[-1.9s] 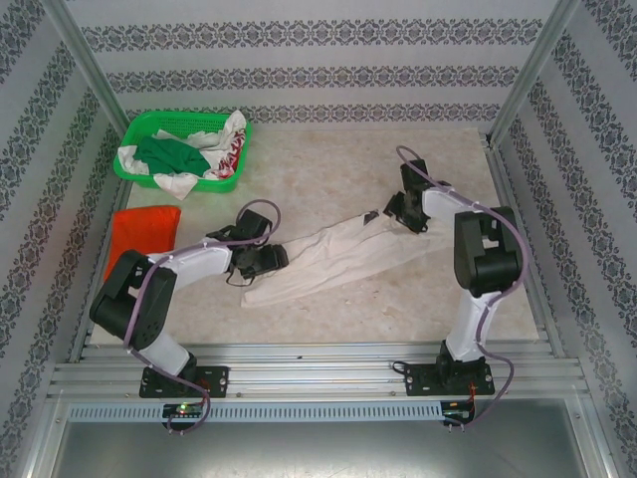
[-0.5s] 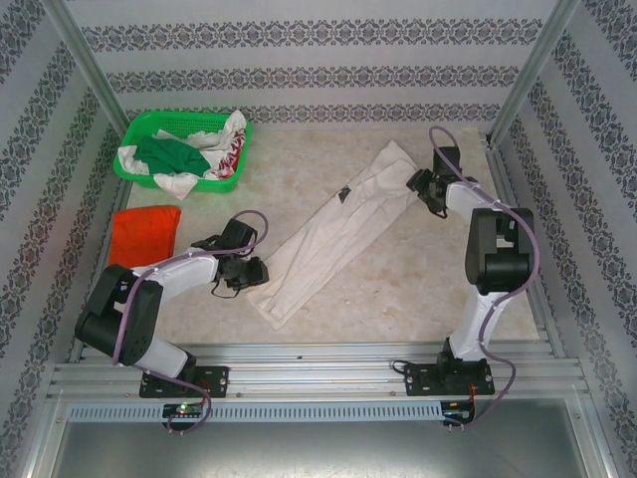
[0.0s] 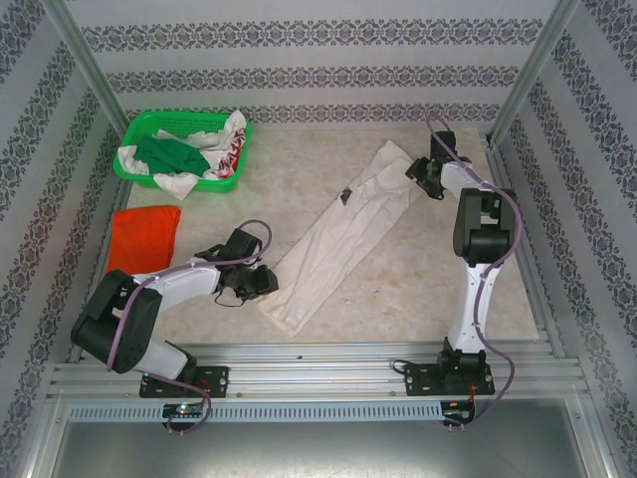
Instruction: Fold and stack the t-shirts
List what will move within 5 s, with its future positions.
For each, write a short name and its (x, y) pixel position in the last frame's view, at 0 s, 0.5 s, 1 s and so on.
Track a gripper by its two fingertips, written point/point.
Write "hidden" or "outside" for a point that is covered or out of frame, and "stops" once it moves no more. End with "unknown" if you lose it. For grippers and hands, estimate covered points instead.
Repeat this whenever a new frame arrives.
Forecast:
white t-shirt with dark print: (340, 235) (336, 231) (332, 228) (332, 228) (332, 228) (329, 225) stops
left gripper: (273, 291)/(270, 282) (277, 291)/(274, 282) (292, 296)/(290, 286) (302, 269)/(302, 253) (305, 284)/(306, 270) (317, 291)/(318, 278) (322, 291)/(323, 278) (316, 271)/(317, 255) (277, 239)/(272, 224) (270, 233)/(264, 218) (267, 235)/(261, 220)
right gripper: (408, 173)/(414, 181) (401, 161)/(407, 169) (383, 146)/(391, 156) (390, 149)/(389, 160) (363, 186)/(365, 196) (339, 173)/(340, 183) (323, 166)/(323, 177) (342, 155)/(342, 172) (332, 237)/(346, 251) (317, 317)/(337, 319) (329, 325)/(347, 325)

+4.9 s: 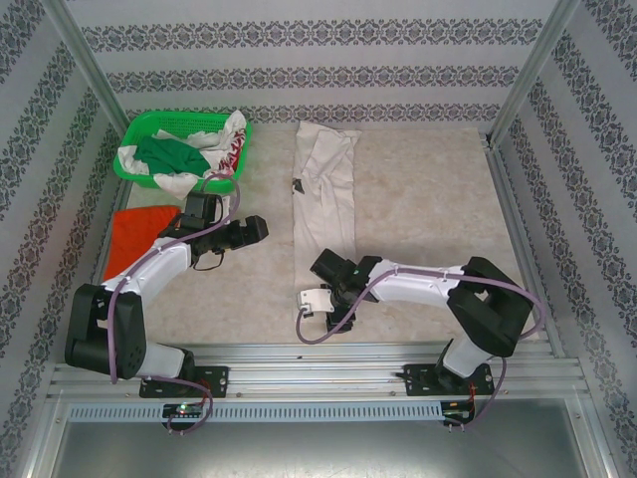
white t-shirt with dark print: (325, 223) (325, 223) (325, 223) (326, 221) (326, 211) (326, 201) (326, 195) (325, 191) stops
left gripper: (267, 234)/(261, 219) (268, 238)/(262, 223) (269, 240)/(263, 225) (269, 242)/(264, 227) (266, 249)/(263, 233) (263, 255)/(263, 239) (271, 280)/(275, 263) (266, 269)/(268, 252) (266, 271)/(268, 254) stops
right gripper: (329, 326)/(347, 326) (328, 324)/(344, 323) (330, 319)/(341, 319) (331, 310)/(339, 310) (334, 282)/(342, 282) (336, 254)/(344, 254) (329, 222)/(337, 222) (325, 209)/(333, 209) stops

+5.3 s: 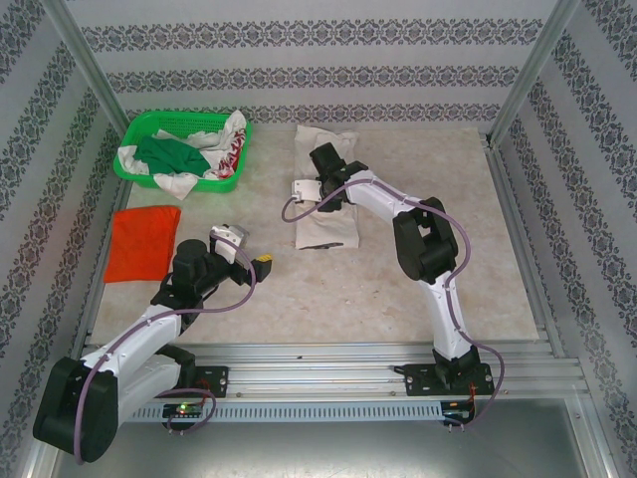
white t-shirt with dark print: (325, 188) (325, 188) (325, 188) (325, 188) (325, 188) (325, 188) (325, 188) (327, 194) (329, 210) (332, 226) (333, 233)
left gripper: (267, 274)/(270, 258) (274, 269)/(278, 252) (274, 268)/(278, 251) (269, 269)/(273, 252) (265, 270)/(268, 253) (263, 273)/(266, 255) (262, 275)/(266, 257) (263, 275)/(267, 257) (265, 274)/(269, 257) (268, 274)/(272, 257) (277, 256)/(278, 240)
right gripper: (322, 206)/(334, 206) (320, 201)/(336, 204) (322, 211)/(339, 214) (323, 222)/(341, 224) (323, 232)/(343, 234) (325, 248)/(343, 249) (327, 255)/(341, 255) (331, 257)/(340, 257) (334, 272)/(343, 272) (338, 287)/(347, 287) (340, 291)/(349, 291)

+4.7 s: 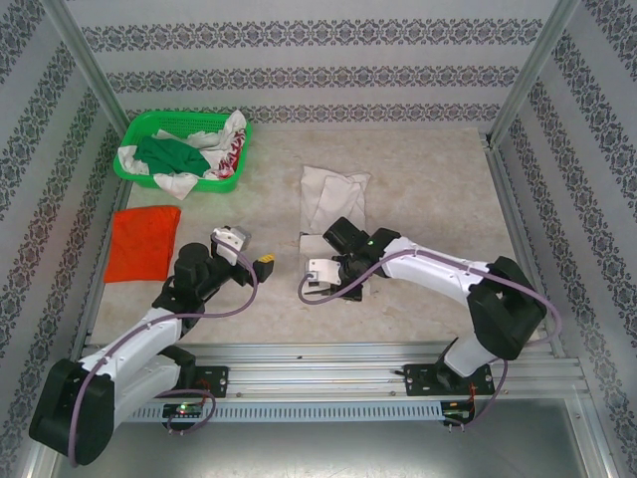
white t-shirt with dark print: (333, 232) (333, 234) (333, 236) (334, 232) (335, 228) (334, 222) (333, 215) stops
left gripper: (269, 274)/(273, 257) (282, 245)/(282, 229) (296, 216)/(292, 201) (300, 211)/(295, 196) (302, 212)/(297, 196) (302, 211)/(298, 195) (301, 212)/(297, 196) (301, 212)/(297, 196) (301, 213)/(297, 197) (296, 217)/(296, 200) (280, 222)/(295, 203)
right gripper: (339, 293)/(348, 293) (340, 291)/(349, 291) (340, 288)/(349, 288) (336, 272)/(345, 272) (331, 252)/(339, 252) (324, 226)/(332, 226) (318, 204)/(326, 204) (318, 194)/(326, 194) (317, 195)/(326, 195) (318, 191)/(330, 192) (331, 169)/(342, 177)

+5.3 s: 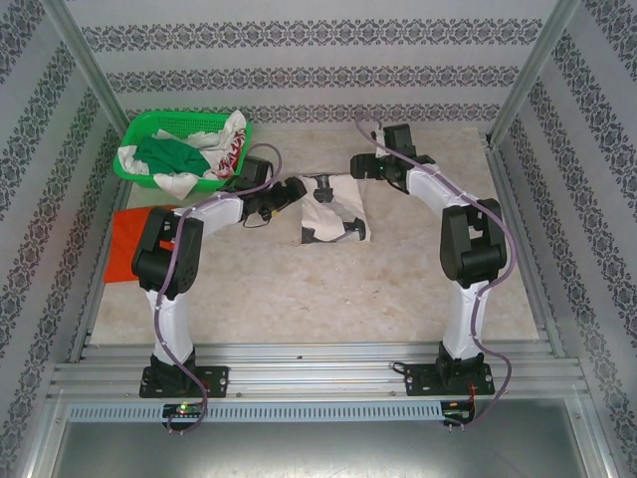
white t-shirt with dark print: (332, 210) (332, 210) (332, 210) (332, 210) (332, 210) (326, 211) (303, 219) (280, 227) (277, 228) (275, 229) (271, 230)
left gripper: (282, 208)/(304, 186) (295, 202)/(308, 185) (298, 203)/(311, 185) (293, 205)/(311, 185) (288, 206)/(311, 185) (280, 209)/(306, 186) (256, 225)/(283, 200) (235, 242)/(261, 216) (240, 242)/(262, 220) (247, 237)/(261, 221) (253, 230)/(258, 220)
right gripper: (352, 159)/(353, 176) (340, 173)/(354, 186) (337, 173)/(356, 186) (339, 177)/(361, 194) (341, 181)/(365, 202) (339, 189)/(364, 210) (316, 199)/(338, 218) (291, 203)/(309, 219) (289, 203)/(308, 219) (291, 203)/(308, 220) (296, 202)/(304, 219)

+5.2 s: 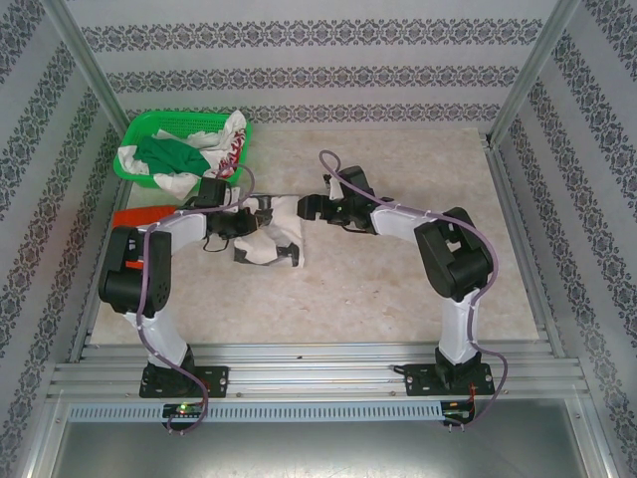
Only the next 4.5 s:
white t-shirt with dark print: (269, 231) (234, 238) (181, 236) (156, 225) (154, 231) (151, 238) (148, 239) stops
left gripper: (256, 227)/(257, 220) (228, 226)/(228, 220) (182, 220)/(182, 214) (162, 206)/(162, 200) (157, 212)/(157, 206) (151, 218)/(152, 211) (147, 227)/(152, 214) (142, 237)/(154, 215) (137, 247)/(155, 217) (139, 242)/(160, 212)
right gripper: (299, 202)/(303, 218) (289, 211)/(293, 228) (256, 223)/(264, 239) (256, 220)/(264, 236) (257, 220)/(265, 236) (258, 220)/(266, 236) (259, 221)/(267, 237) (260, 221)/(268, 237) (262, 222)/(269, 238) (270, 219)/(277, 235)

